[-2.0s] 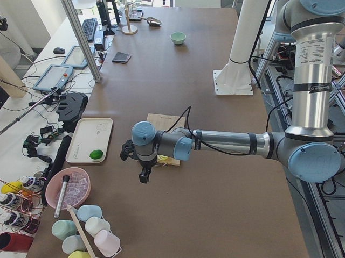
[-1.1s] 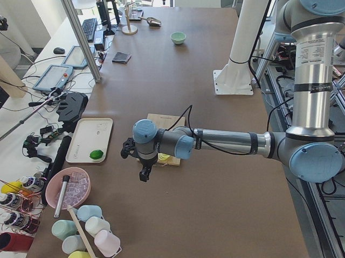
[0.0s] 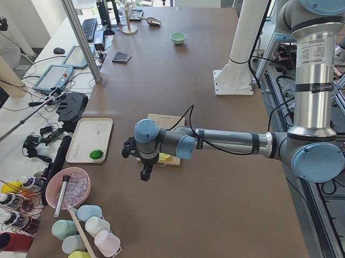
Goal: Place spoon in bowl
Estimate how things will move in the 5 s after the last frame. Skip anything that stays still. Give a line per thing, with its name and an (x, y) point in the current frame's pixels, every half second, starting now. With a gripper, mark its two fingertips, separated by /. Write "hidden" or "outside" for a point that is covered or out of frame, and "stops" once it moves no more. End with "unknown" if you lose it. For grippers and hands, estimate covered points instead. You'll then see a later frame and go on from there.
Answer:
green bowl: (178, 38) (178, 38) (178, 38) (178, 38) (178, 38) (178, 38) (178, 38) (178, 38) (177, 40) (174, 49) (170, 58)
left gripper: (143, 181)/(147, 178) (144, 170)/(147, 167) (144, 159)/(147, 156) (145, 150)/(147, 147) (145, 145)/(147, 143) (145, 142)/(148, 140) (145, 142)/(147, 139) (145, 141)/(147, 138) (145, 141)/(147, 138) (149, 141)/(151, 138) (153, 140)/(154, 137)
right gripper: outside outside outside (171, 23)/(172, 22) (174, 29)/(174, 27) (176, 33)/(176, 31) (176, 34)/(176, 33) (176, 35)/(176, 33) (175, 36)/(175, 35) (173, 45)/(173, 43) (171, 53)/(171, 52)

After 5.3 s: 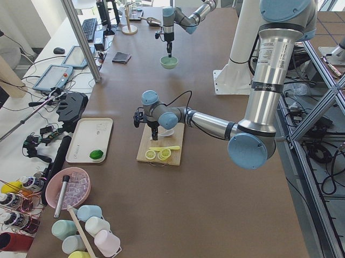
green bowl: (169, 62) (171, 67) (173, 71) (173, 73) stops
white spoon: (163, 134) (164, 136) (164, 134) (163, 111) (163, 91) (165, 78) (166, 71) (167, 73) (167, 75) stops
left gripper: (155, 140)/(156, 137) (156, 139)/(157, 137) (157, 136)/(157, 134) (157, 114)/(157, 112) (157, 94)/(157, 92) (159, 81)/(160, 79) (157, 81)/(158, 80) (143, 107)/(146, 107) (129, 133)/(134, 134) (122, 153)/(128, 154) (127, 160)/(133, 161)
right gripper: (170, 58)/(170, 56) (172, 62)/(172, 61) (174, 66)/(174, 65) (174, 68)/(174, 66) (174, 67)/(174, 64) (173, 56)/(173, 54) (172, 46)/(172, 44) (168, 36)/(169, 34) (165, 26)/(165, 24) (162, 19)/(164, 18) (163, 16)/(164, 15)

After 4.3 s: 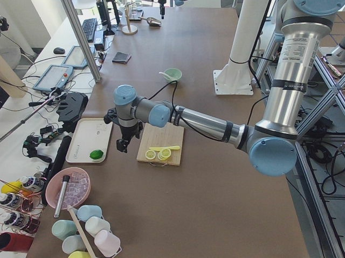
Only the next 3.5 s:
left gripper: (120, 150)/(126, 152) (125, 157)/(131, 159) (131, 164)/(137, 165) (135, 169)/(141, 170) stops

